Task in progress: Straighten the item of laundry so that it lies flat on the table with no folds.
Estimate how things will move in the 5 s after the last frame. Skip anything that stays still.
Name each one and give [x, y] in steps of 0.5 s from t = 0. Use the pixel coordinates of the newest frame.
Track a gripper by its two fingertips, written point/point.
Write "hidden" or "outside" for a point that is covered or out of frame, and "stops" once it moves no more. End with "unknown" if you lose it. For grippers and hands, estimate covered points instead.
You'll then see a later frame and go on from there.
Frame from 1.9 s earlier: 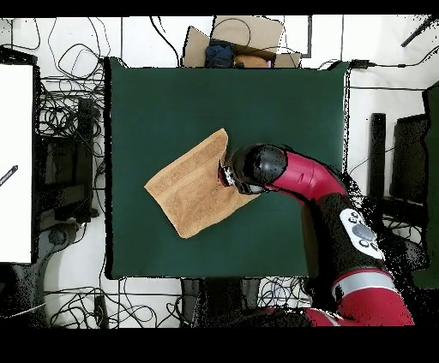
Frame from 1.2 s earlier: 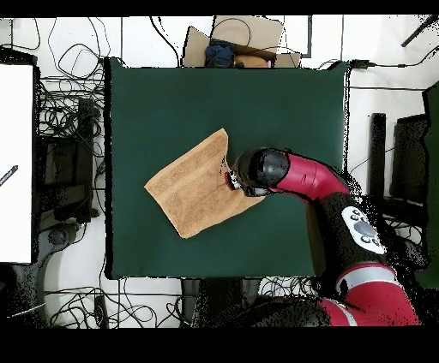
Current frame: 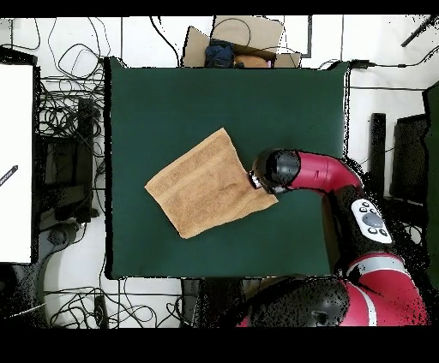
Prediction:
gripper: [256, 180]/[267, 173] [261, 176]/[271, 169] [260, 168]/[270, 159] [267, 157]/[278, 148] [266, 151]/[278, 141] [241, 144]/[252, 132] [226, 150]/[237, 138] [226, 154]/[237, 142] [228, 156]/[239, 144] [224, 156]/[234, 146] [221, 166]/[231, 156]

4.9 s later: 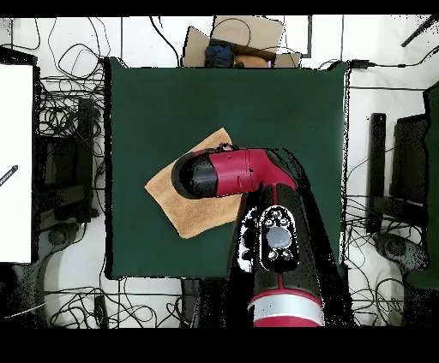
gripper: [221, 164]/[231, 154] [222, 170]/[232, 161] [225, 171]/[235, 161] [229, 170]/[240, 161] [228, 170]/[239, 161] [228, 169]/[239, 160] [228, 170]/[239, 161] [227, 172]/[237, 163] [225, 172]/[235, 164] stops

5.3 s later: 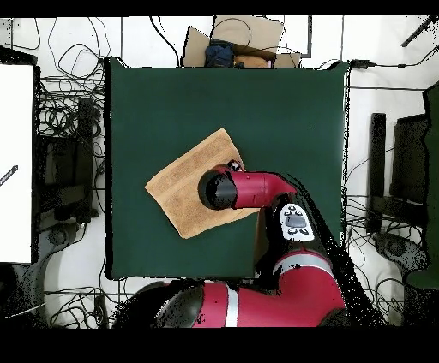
gripper: [223, 174]/[233, 167] [221, 175]/[231, 167] [222, 175]/[231, 167] [223, 174]/[232, 167] [224, 175]/[233, 167] [232, 188]/[242, 180] [242, 199]/[253, 191] [238, 194]/[249, 186] [226, 195]/[237, 186] [210, 199]/[219, 189] [211, 196]/[220, 186]

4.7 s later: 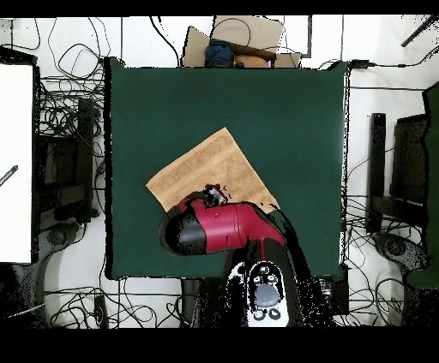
gripper: [208, 198]/[217, 188] [213, 197]/[222, 188] [210, 203]/[218, 195] [213, 209]/[221, 201] [214, 208]/[222, 200] [214, 208]/[222, 200] [219, 212]/[227, 204] [226, 218]/[235, 211] [227, 216]/[237, 209] [218, 216]/[227, 208] [207, 218]/[215, 209]

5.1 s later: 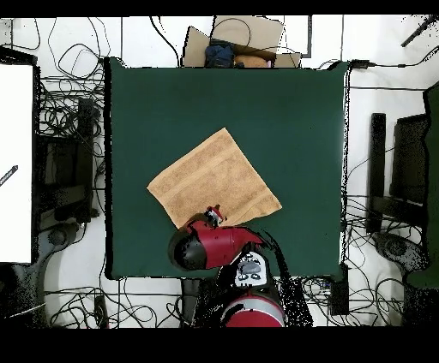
gripper: [207, 218]/[215, 209] [211, 214]/[219, 206] [211, 212]/[219, 205] [211, 212]/[219, 205] [214, 215]/[222, 208] [219, 222]/[229, 214] [212, 214]/[221, 206] [194, 218]/[202, 209] [201, 213]/[210, 205] [209, 213]/[218, 206] [204, 222]/[212, 214]

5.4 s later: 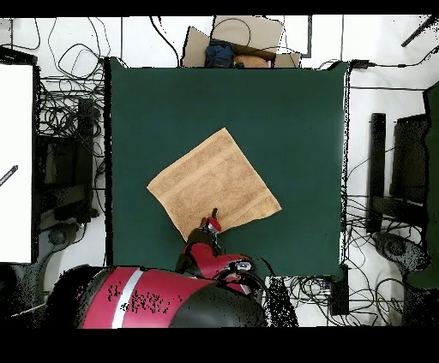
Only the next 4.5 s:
gripper: [204, 220]/[212, 212] [204, 219]/[212, 212] [211, 225]/[219, 217] [214, 237]/[224, 230] [211, 227]/[221, 220] [205, 220]/[215, 212] [198, 216]/[207, 208] stops

